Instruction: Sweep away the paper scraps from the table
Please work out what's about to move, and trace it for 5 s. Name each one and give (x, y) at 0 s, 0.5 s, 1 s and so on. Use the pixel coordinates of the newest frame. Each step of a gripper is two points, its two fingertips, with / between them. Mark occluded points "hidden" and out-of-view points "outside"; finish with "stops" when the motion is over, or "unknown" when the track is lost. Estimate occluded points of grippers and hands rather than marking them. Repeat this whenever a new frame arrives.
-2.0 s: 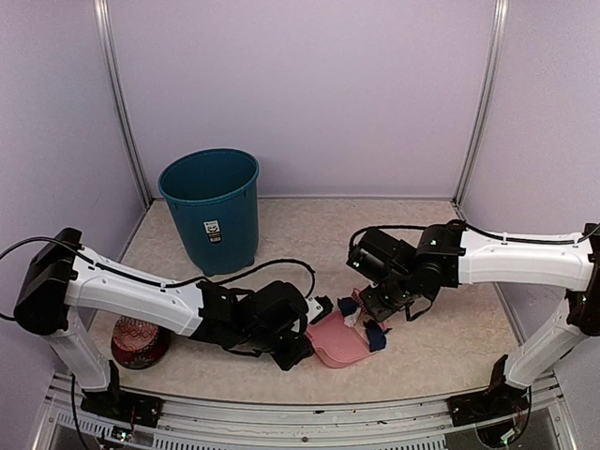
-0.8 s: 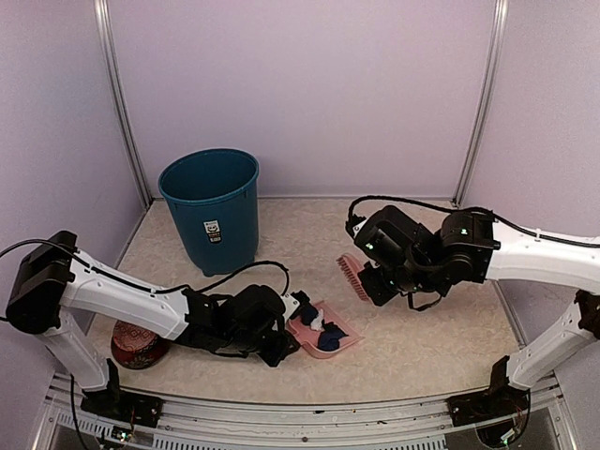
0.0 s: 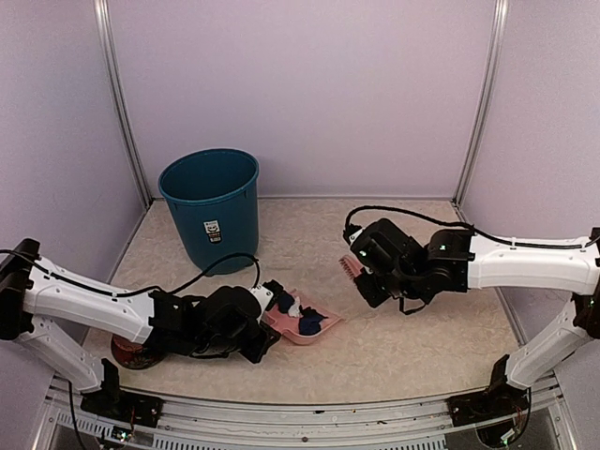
pink dustpan: (297, 320) (294, 274) (266, 194) (232, 162) (226, 154) (223, 146) (214, 122) (210, 111) (218, 125) (265, 196) (307, 264)
pink hand brush: (358, 271) (388, 265) (383, 264) (379, 260) (379, 262) (380, 264) (380, 256) (382, 249) (385, 243) (388, 233) (386, 237)
small navy paper scrap: (285, 301) (278, 255) (244, 181) (207, 161) hidden hidden hidden hidden hidden hidden hidden
large navy paper scrap: (309, 323) (308, 277) (277, 193) (233, 158) hidden hidden hidden hidden hidden hidden hidden
white paper scrap: (295, 307) (292, 261) (258, 183) (219, 163) hidden hidden hidden hidden hidden hidden hidden
black paper scrap: (309, 313) (308, 265) (277, 182) (231, 154) hidden hidden hidden hidden hidden hidden hidden
robot's left gripper: (270, 331)/(277, 336) (263, 292)/(272, 296) (230, 217)/(239, 219) (202, 183)/(210, 181) (199, 178)/(202, 172) (204, 177)/(202, 169) (199, 155)/(193, 148) (191, 140)/(184, 132) (196, 163)/(194, 155) (234, 227)/(239, 224) (281, 289)/(290, 292)
robot's right gripper: (367, 275)/(369, 274) (395, 266)/(397, 265) (391, 263)/(393, 263) (388, 259)/(390, 259) (390, 262)/(391, 262) (390, 264)/(392, 264) (391, 262)/(392, 261) (398, 247)/(399, 247) (402, 246)/(403, 246) (409, 234)/(410, 234) (404, 239)/(405, 239)

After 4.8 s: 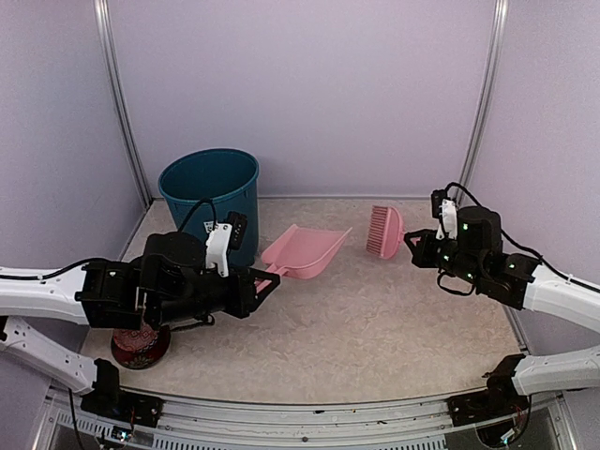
pink dustpan: (302, 253) (320, 290) (327, 310) (325, 317) (322, 319) stops
pink hand brush: (387, 233) (384, 248) (377, 259) (369, 268) (365, 279) (369, 288) (371, 295) stops
robot's left gripper: (268, 278)/(277, 280) (295, 317)/(305, 322) (300, 331)/(309, 336) (301, 331)/(310, 335) (289, 329)/(311, 339) (276, 313)/(315, 328) (265, 294)/(307, 304) (248, 274)/(289, 278) (210, 245)/(247, 240) (171, 232)/(205, 219) (155, 240)/(194, 235)
robot's right gripper: (407, 237)/(408, 237) (407, 248)/(408, 248) (400, 264)/(400, 264) (392, 275)/(393, 275) (390, 280)/(392, 282) (392, 280)/(401, 289) (404, 277)/(420, 290) (421, 273)/(443, 284) (425, 259)/(453, 266) (421, 250)/(452, 251) (420, 246)/(457, 237)

